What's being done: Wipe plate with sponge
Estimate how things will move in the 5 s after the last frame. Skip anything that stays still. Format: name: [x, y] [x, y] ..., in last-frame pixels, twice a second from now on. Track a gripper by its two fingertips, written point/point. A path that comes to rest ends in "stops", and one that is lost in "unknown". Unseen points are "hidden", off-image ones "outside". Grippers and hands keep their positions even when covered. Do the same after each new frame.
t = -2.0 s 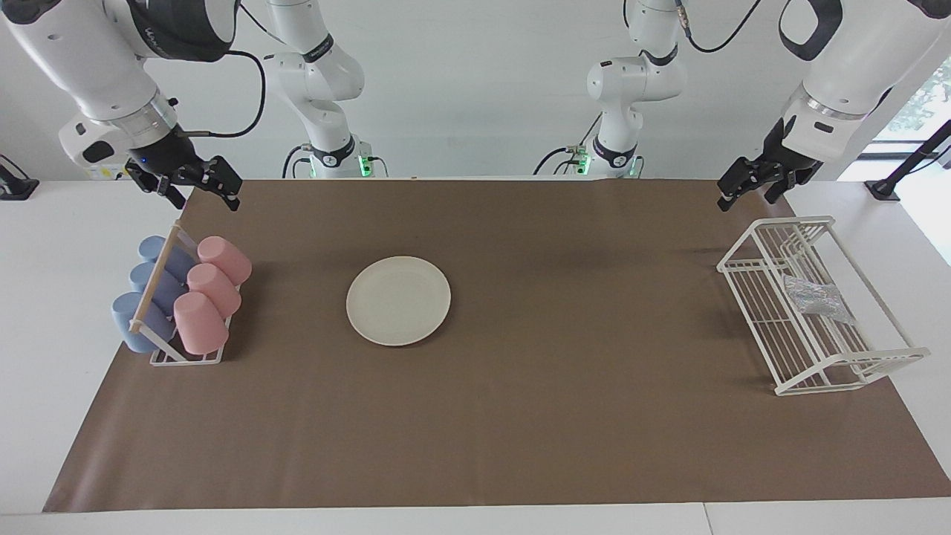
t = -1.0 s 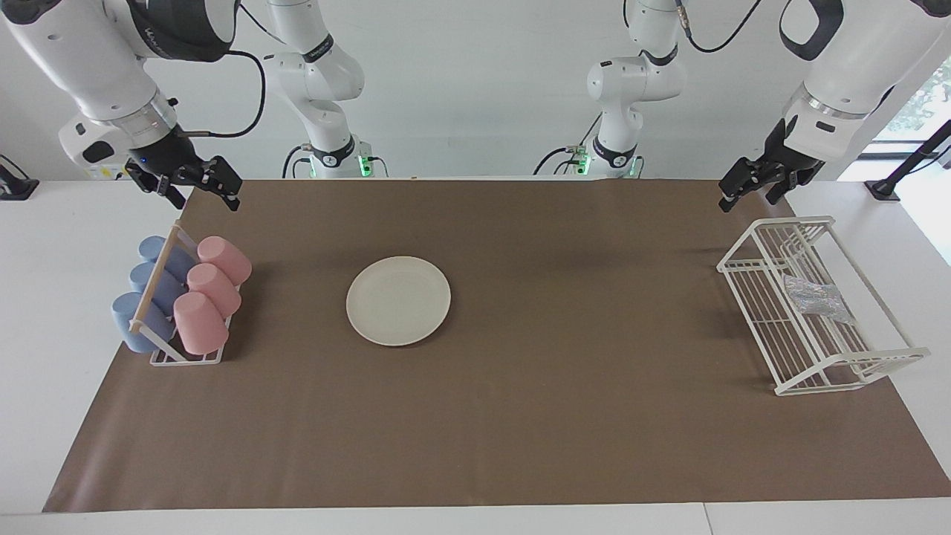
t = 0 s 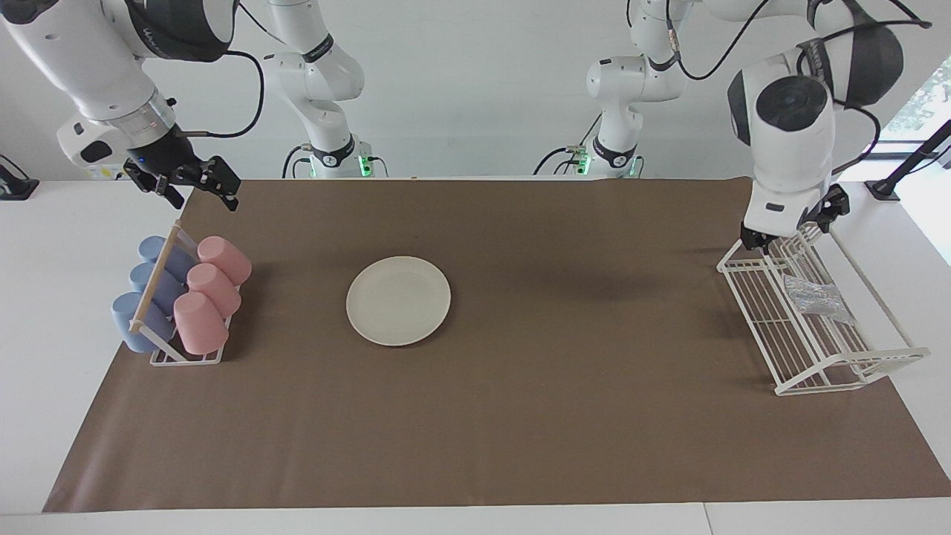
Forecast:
silver mesh sponge: [816, 299] [816, 299] [816, 299] [817, 299] [821, 303] [823, 303] [820, 278] [729, 252] [660, 251] [616, 252] [569, 248]
robot's left gripper: [768, 263]/[822, 242] [775, 307]/[827, 288] [779, 310]/[829, 293] [799, 305]/[818, 298] [808, 302]/[811, 300] [817, 301]/[820, 299] [808, 269]/[811, 268] [736, 245]/[738, 245] [665, 246]/[666, 246] [630, 249]/[630, 250] [584, 244]/[584, 245]
robot's right gripper: [178, 205]/[228, 207] [212, 196]/[243, 220] [284, 189]/[290, 226] [339, 182]/[347, 218] [402, 192]/[404, 232] [450, 204]/[450, 244] [483, 205]/[486, 244] [512, 217]/[516, 257] [526, 215]/[532, 254] stops

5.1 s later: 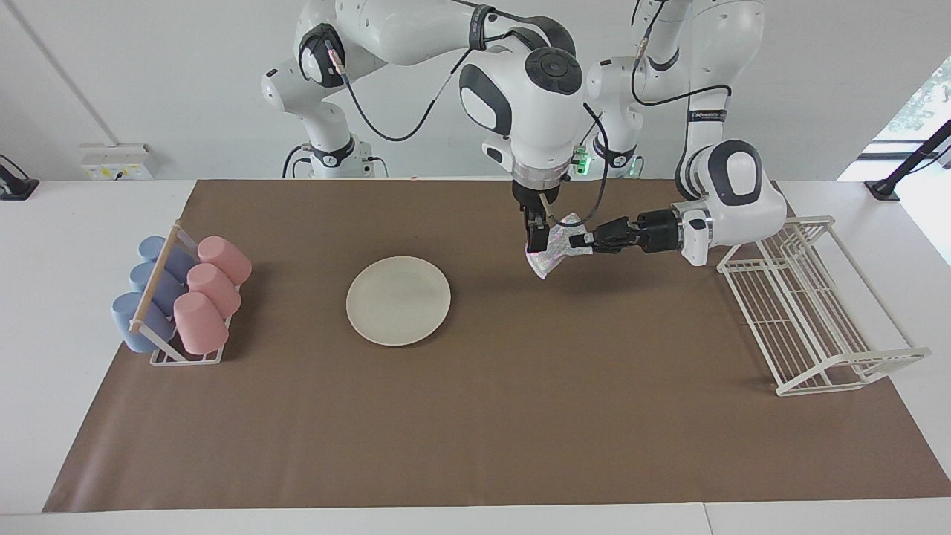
silver mesh sponge: [556, 247] [549, 244] [544, 243] [542, 241] [544, 238] [544, 238] [537, 242] [489, 274] [440, 283] [409, 287] [388, 296]
robot's left gripper: [573, 242]/[572, 243] [568, 239]/[567, 240] [565, 236]/[564, 237] [563, 233]/[563, 234] [563, 232]/[563, 233] [562, 230]/[562, 231] [568, 224]/[562, 236] [577, 220]/[567, 239] [578, 224]/[578, 243] [597, 234]/[610, 251] [635, 245]/[664, 250]
robot's right gripper: [526, 212]/[533, 251] [527, 212]/[534, 250] [530, 213]/[540, 251] [535, 216]/[547, 251] [539, 228]/[545, 246] [541, 236]/[543, 241] [538, 239]/[539, 243] [481, 276]/[482, 280] [435, 284]/[436, 288] [396, 294]/[396, 298] [378, 301]/[378, 305]

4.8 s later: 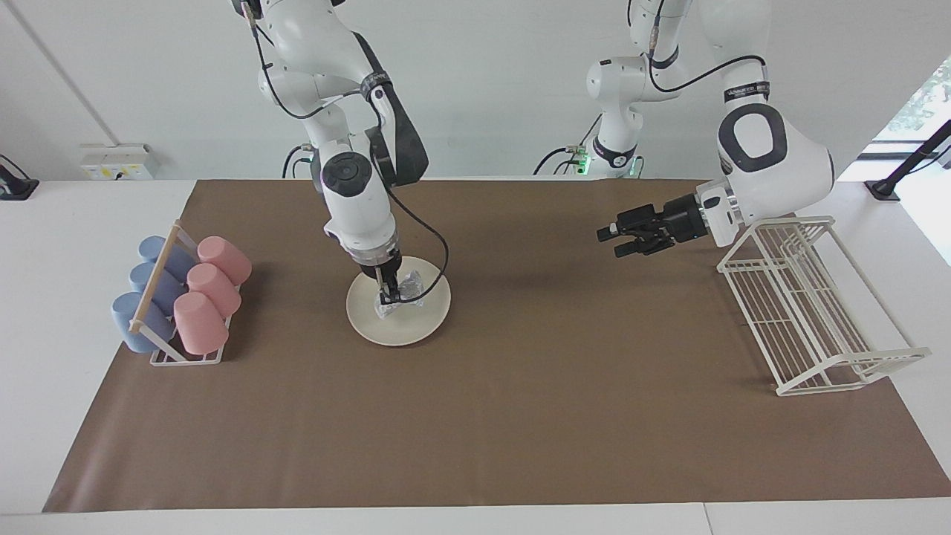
silver mesh sponge: [398, 293] [379, 299] [397, 301] [426, 301] [426, 304] [392, 309] [375, 306] [405, 304] [439, 295] [418, 305] [381, 311]
robot's left gripper: [617, 241]/[640, 252] [661, 241]/[698, 241] [698, 217]/[743, 212] [699, 208]/[744, 202] [700, 207]/[745, 200] stops
robot's right gripper: [386, 299]/[386, 303] [374, 301]/[374, 305] [395, 302]/[395, 305] [425, 300]/[425, 304] [422, 304]/[422, 307] [388, 311]/[388, 315] [370, 309]/[371, 313] [402, 307]/[402, 310] [439, 297]/[439, 300] [415, 307]/[416, 310] [374, 318]/[374, 321]

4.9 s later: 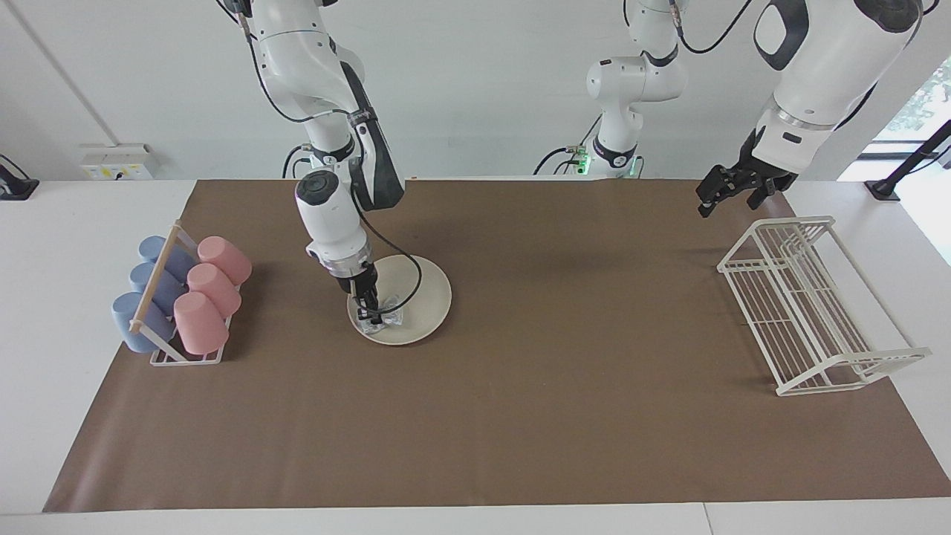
silver mesh sponge: [379, 314] [386, 304] [408, 285] [468, 256] [529, 237] [533, 230] stops
robot's left gripper: [706, 212]/[751, 205] [705, 212]/[750, 205] [685, 210]/[722, 208] [639, 214]/[655, 226] [607, 224]/[612, 244] [574, 229]/[579, 250] [570, 218]/[571, 240] [557, 218]/[558, 234] [553, 223]/[553, 224] stops
robot's right gripper: [378, 319]/[379, 322] [377, 307]/[378, 310] [427, 272]/[427, 276] [485, 250]/[485, 254] [526, 239]/[526, 243] [529, 224]/[530, 228] [527, 227]/[528, 231] stops

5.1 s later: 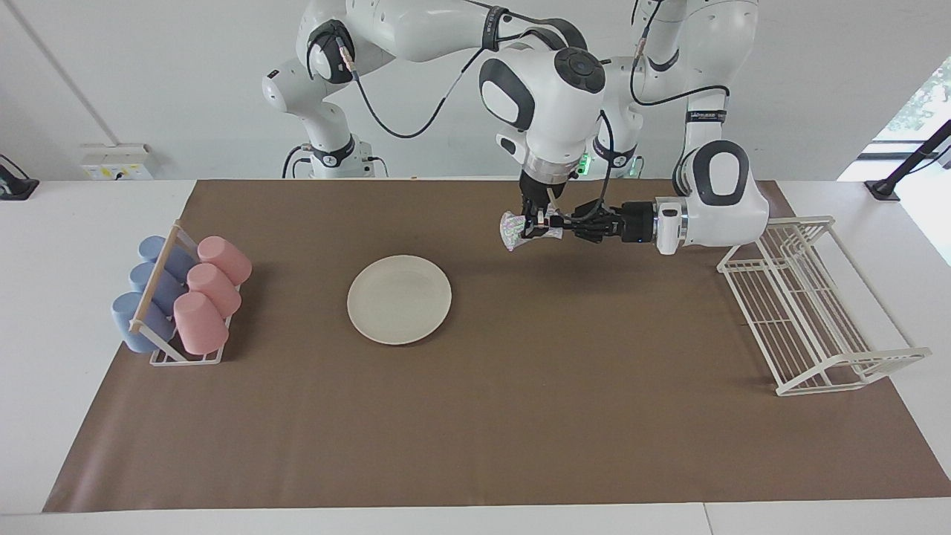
silver mesh sponge: [530, 227] [541, 227] [562, 229] [592, 230] [641, 235] [697, 235] [794, 241] [831, 264] [831, 295] [821, 298] [816, 299]
robot's left gripper: [553, 221]/[553, 222] [557, 222]/[557, 223] [583, 223]/[583, 224] [616, 221]/[617, 221] [650, 222]/[652, 222] [710, 214]/[712, 214] [778, 222]/[780, 221] [811, 263]/[813, 262] [814, 288]/[816, 287] [797, 296]/[799, 295] [782, 304]/[808, 291]
robot's right gripper: [525, 220]/[527, 239] [512, 220]/[514, 258] [462, 232]/[468, 273] [365, 205]/[377, 247] [246, 164]/[278, 195] [197, 180]/[250, 189] [216, 169]/[267, 178] [226, 170]/[278, 176] [204, 173]/[259, 171] [211, 173]/[266, 170] [219, 170]/[274, 169]

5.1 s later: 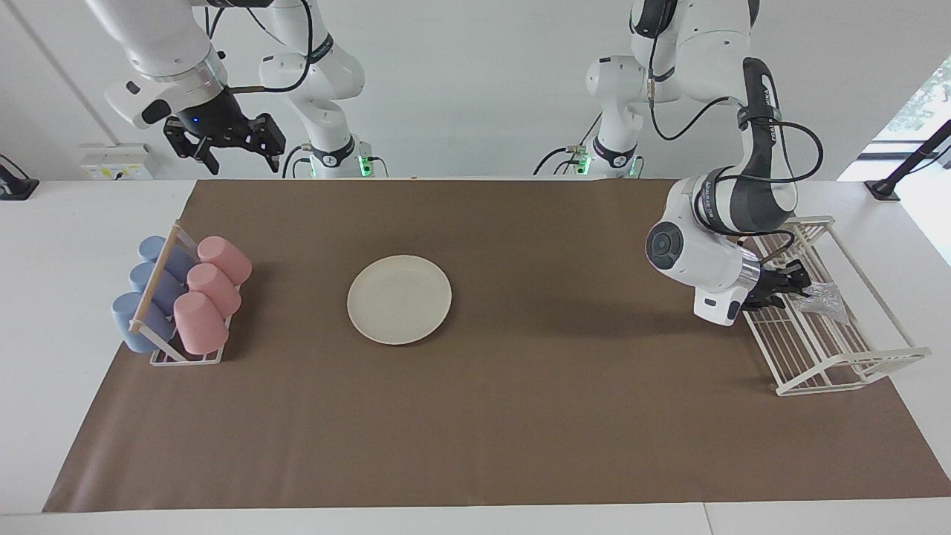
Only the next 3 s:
robot's left gripper: [776, 305]/[811, 288] [760, 302]/[808, 277] [764, 279]/[807, 255] [756, 221]/[800, 206] [724, 194]/[769, 186] [717, 193]/[760, 185] [718, 189]/[761, 182]
robot's right gripper: [217, 171]/[273, 169] [185, 184]/[238, 184] [187, 188]/[240, 188] [188, 188]/[241, 188] [187, 191]/[240, 191] [182, 197]/[235, 199] [181, 198]/[235, 200]

